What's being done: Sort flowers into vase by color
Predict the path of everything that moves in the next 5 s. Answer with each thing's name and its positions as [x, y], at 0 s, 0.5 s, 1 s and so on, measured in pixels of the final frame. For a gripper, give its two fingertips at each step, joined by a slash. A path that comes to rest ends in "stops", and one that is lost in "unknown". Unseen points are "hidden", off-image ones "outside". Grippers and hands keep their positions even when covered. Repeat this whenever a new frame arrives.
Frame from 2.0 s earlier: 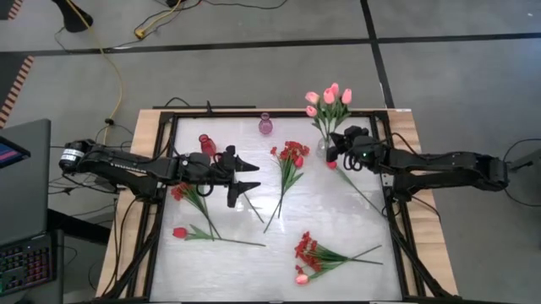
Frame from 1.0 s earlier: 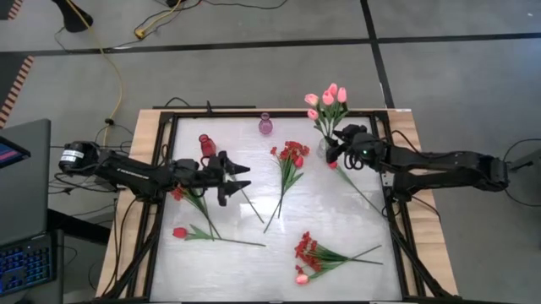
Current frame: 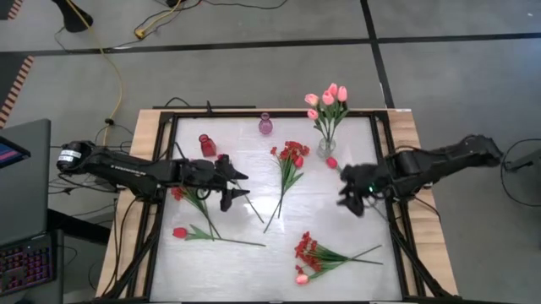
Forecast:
pink tulip: [331, 265] [331, 265] [331, 265] [331, 265] [331, 265] [330, 264] [320, 268] [317, 216] [329, 155] [332, 134] [330, 123]
robot's right gripper: [337, 205]/[339, 195] [359, 250]/[358, 238] [347, 273]/[343, 260] [346, 276]/[341, 263] [343, 276]/[338, 264] [338, 268]/[337, 266] [329, 268]/[328, 267] [311, 216]/[311, 215] [319, 154]/[319, 153] [325, 127]/[326, 126] [324, 121]/[325, 120]

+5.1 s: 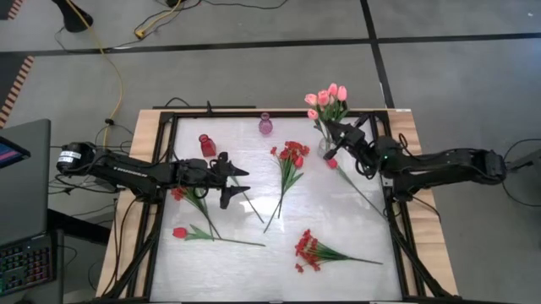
clear glass vase: [325, 148] [325, 148] [325, 148] [326, 148] [327, 147] [328, 147] [329, 147] [331, 146] [333, 146] stops

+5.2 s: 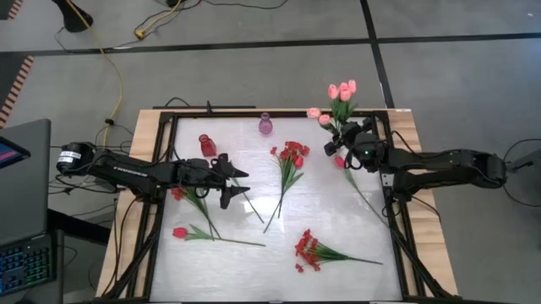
bunch of small red flowers: [287, 167] [287, 167] [287, 167] [287, 167] [287, 167] [287, 167] [290, 169] [289, 159] [263, 128] [214, 98] [210, 95]
robot's left gripper: [249, 176]/[250, 188] [250, 177]/[251, 189] [237, 179]/[240, 190] [237, 187]/[244, 195] [275, 186]/[282, 192] [280, 179]/[289, 185] [281, 180]/[285, 183] [283, 173]/[283, 173] [254, 145]/[254, 145] [213, 122]/[213, 122] [203, 114]/[203, 114]
robot's right gripper: [330, 124]/[337, 119] [334, 131]/[344, 123] [333, 161]/[339, 152] [332, 189]/[335, 178] [333, 199]/[335, 186] [335, 205]/[336, 192] [335, 204]/[336, 191] [334, 202]/[336, 189] [332, 199]/[335, 187] [329, 194]/[333, 182] [322, 191]/[327, 179]

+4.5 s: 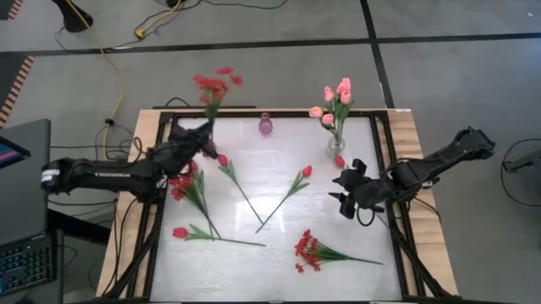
bunch of small red flowers: [214, 98] [210, 95] [207, 92] [200, 91] [201, 96] [208, 102] [210, 107] [208, 112] stops
robot's left gripper: [213, 122]/[213, 122] [203, 114]/[203, 114] [203, 109]/[203, 109] [200, 113]/[200, 113] [202, 116]/[202, 116] [207, 123]/[207, 123] [205, 122]/[208, 124] [205, 125]/[213, 130] [209, 126]/[217, 133] [198, 135]/[205, 141] [207, 161]/[211, 169]
robot's right gripper: [329, 194]/[333, 182] [322, 191]/[327, 179] [318, 189]/[323, 177] [318, 189]/[323, 178] [317, 189]/[322, 177] [317, 189]/[322, 177] [317, 189]/[322, 177] [317, 189]/[322, 177] [317, 189]/[322, 177] [317, 189]/[322, 177] [311, 196]/[315, 184]

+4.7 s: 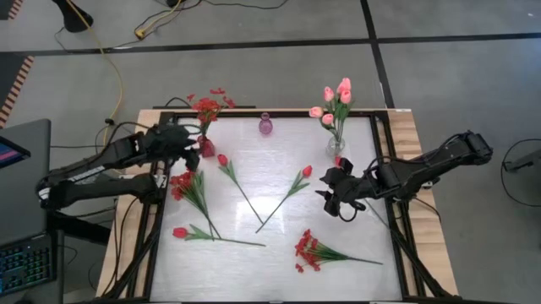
bunch of small red flowers: [324, 253] [324, 253] [324, 253] [324, 253] [324, 253] [322, 252] [314, 251] [300, 236] [279, 198] [259, 208] [259, 210]
robot's left gripper: [198, 143]/[204, 149] [212, 173]/[215, 183] [213, 187]/[216, 197] [222, 199]/[223, 210] [225, 207]/[226, 219] [224, 211]/[225, 223] [224, 210]/[225, 221] [230, 216]/[229, 229] [246, 210]/[244, 223] [261, 212]/[260, 226] [266, 208]/[264, 223]
robot's right gripper: [316, 192]/[320, 180] [308, 205]/[311, 193] [304, 221]/[306, 208] [322, 259]/[322, 246] [342, 264]/[343, 251] [344, 265]/[346, 252] [344, 261]/[344, 260] [315, 237]/[315, 236] [286, 210]/[286, 209] [269, 220]/[269, 219] [269, 220]/[269, 219]

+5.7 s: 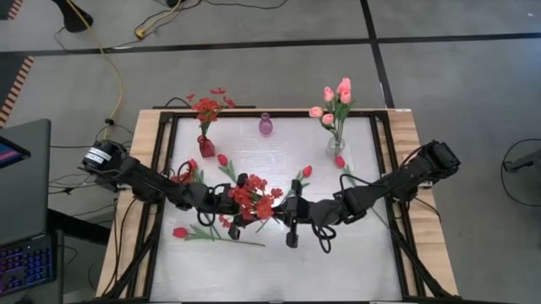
bunch of small red flowers: [255, 203] [254, 198] [252, 193] [228, 168] [206, 141] [195, 122] [193, 111] [195, 110] [196, 115] [196, 119] [196, 119]
robot's left gripper: [270, 202]/[269, 215] [270, 203]/[269, 211] [270, 203]/[270, 204] [254, 177]/[254, 177] [206, 137]/[206, 137] [197, 123]/[197, 123] [196, 115]/[196, 115] [198, 115]/[198, 115] [201, 125]/[201, 125] [199, 127]/[205, 130] [190, 128]/[202, 134]
robot's right gripper: [266, 212]/[266, 210] [265, 209]/[265, 207] [265, 211]/[266, 205] [282, 208]/[284, 188] [287, 194]/[288, 174] [288, 163]/[290, 144] [288, 145]/[291, 128] [290, 136]/[292, 119] stops

